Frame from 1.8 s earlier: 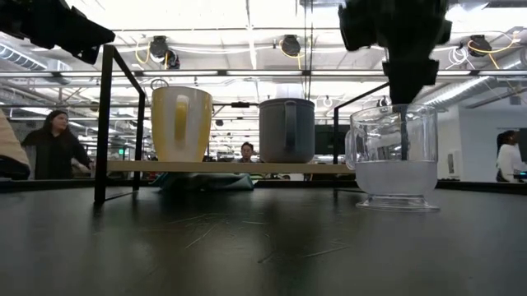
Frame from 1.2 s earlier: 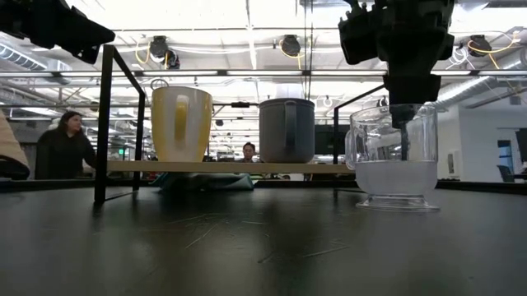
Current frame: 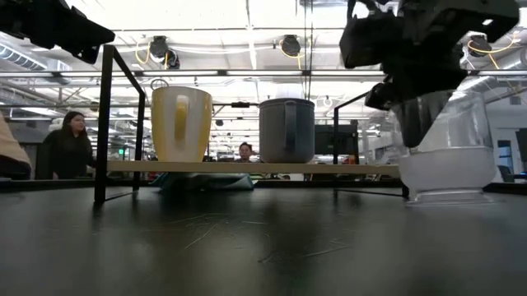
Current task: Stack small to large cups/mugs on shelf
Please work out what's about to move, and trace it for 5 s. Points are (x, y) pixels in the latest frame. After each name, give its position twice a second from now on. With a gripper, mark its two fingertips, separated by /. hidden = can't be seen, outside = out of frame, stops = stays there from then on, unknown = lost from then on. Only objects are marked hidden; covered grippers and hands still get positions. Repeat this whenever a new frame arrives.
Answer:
clear plastic footed mug: (445, 149) (460, 150) (475, 152) (490, 153) (487, 153) (485, 153) (484, 153) (484, 153) (484, 151) (484, 146) (488, 149)
right gripper: (409, 146)/(413, 146) (417, 143)/(431, 141) (425, 140)/(449, 136) (432, 136)/(467, 132) (452, 124)/(472, 121) (471, 112)/(478, 110) (478, 116)/(482, 114) (476, 127)/(480, 125) (470, 135)/(475, 134) (457, 133)/(462, 132) (451, 132)/(456, 131)

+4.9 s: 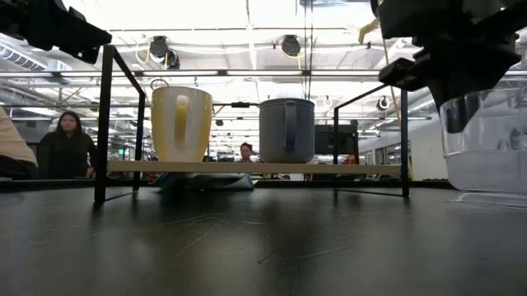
clear plastic footed mug: (488, 149) (489, 152) (457, 123) (470, 136) (483, 149) (486, 154) (482, 153) (481, 153) (482, 153) (479, 149) (450, 132)
right gripper: (452, 132)/(457, 132) (445, 132)/(453, 131) (414, 101)/(422, 100) (424, 115)/(434, 114) (435, 129)/(445, 128) (425, 130)/(444, 128) (426, 125)/(450, 123) (441, 125)/(463, 121) (451, 126)/(468, 121) (441, 122)/(446, 121) (414, 106)/(418, 105)

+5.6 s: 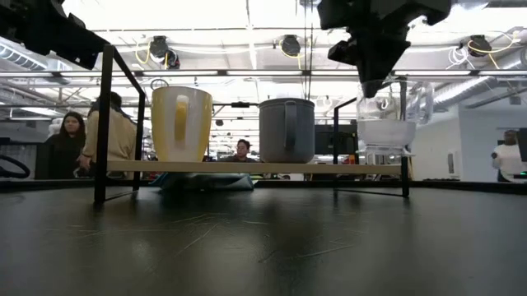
clear plastic footed mug: (391, 118) (369, 107) (359, 114) (348, 116) (341, 130) (342, 138) stops
right gripper: (367, 98)/(371, 96) (348, 89)/(352, 88) (342, 95)/(345, 95) (334, 99)/(338, 98) (328, 113)/(331, 113) (327, 122)/(330, 121) (324, 121)/(327, 120) (323, 121)/(326, 120) (324, 120)/(328, 119) (324, 120)/(327, 119) (324, 129)/(327, 128)

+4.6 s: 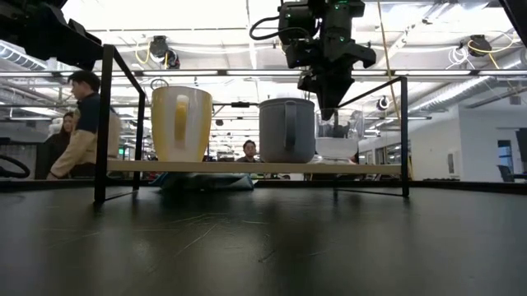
left gripper: (110, 52)/(109, 55) (110, 52)/(109, 55) (110, 52)/(109, 55) (110, 54)/(109, 54) (107, 61)/(111, 51) (108, 57)/(110, 51) (109, 54)/(110, 51) (110, 50)/(110, 50) (115, 42)/(113, 45) (119, 30)/(118, 34) (107, 19)/(105, 22)
right gripper: (324, 120)/(327, 119) (324, 131)/(327, 130) (324, 140)/(327, 139) (322, 140)/(325, 139) (322, 140)/(325, 139) (321, 139)/(329, 138) (322, 117)/(332, 114) (333, 53)/(341, 54) (358, 12)/(364, 19) (387, 18)/(392, 22) (406, 18)/(408, 20)

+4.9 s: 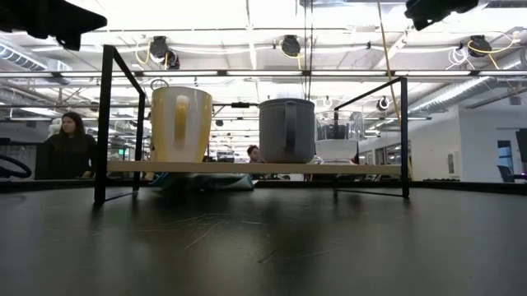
left gripper: (106, 20)/(105, 23) (109, 16)/(107, 19) (108, 13)/(106, 16) (101, 11)/(99, 15) (94, 10)/(92, 13) (97, 21)/(96, 24) (101, 32)/(99, 35) (104, 43)/(103, 46) (107, 56)/(106, 59) (107, 60)/(106, 63) (104, 49)/(103, 53)
right gripper: (405, 13)/(408, 16) (409, 36)/(411, 39) (401, 55)/(403, 58) (398, 63)/(400, 66) (395, 71)/(397, 74) (402, 66)/(404, 69) (409, 61)/(410, 65) (415, 58)/(416, 61) (415, 61)/(417, 64) stops

